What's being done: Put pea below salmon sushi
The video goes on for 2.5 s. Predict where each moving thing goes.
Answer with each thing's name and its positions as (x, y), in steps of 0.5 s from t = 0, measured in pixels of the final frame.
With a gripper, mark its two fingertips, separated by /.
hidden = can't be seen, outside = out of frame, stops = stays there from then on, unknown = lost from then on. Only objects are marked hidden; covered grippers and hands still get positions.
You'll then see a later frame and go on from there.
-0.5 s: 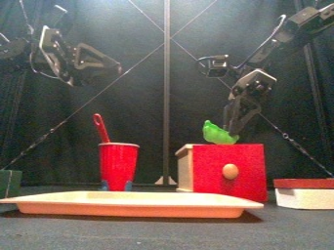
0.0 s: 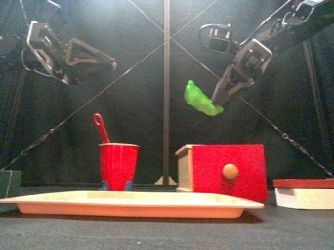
green toy pea pod: (201, 100) (219, 94) (299, 119) (332, 164) (332, 194) hidden
robot's right gripper: (216, 93)/(211, 102) (219, 70)/(219, 91) (318, 93)/(312, 119) outside outside outside

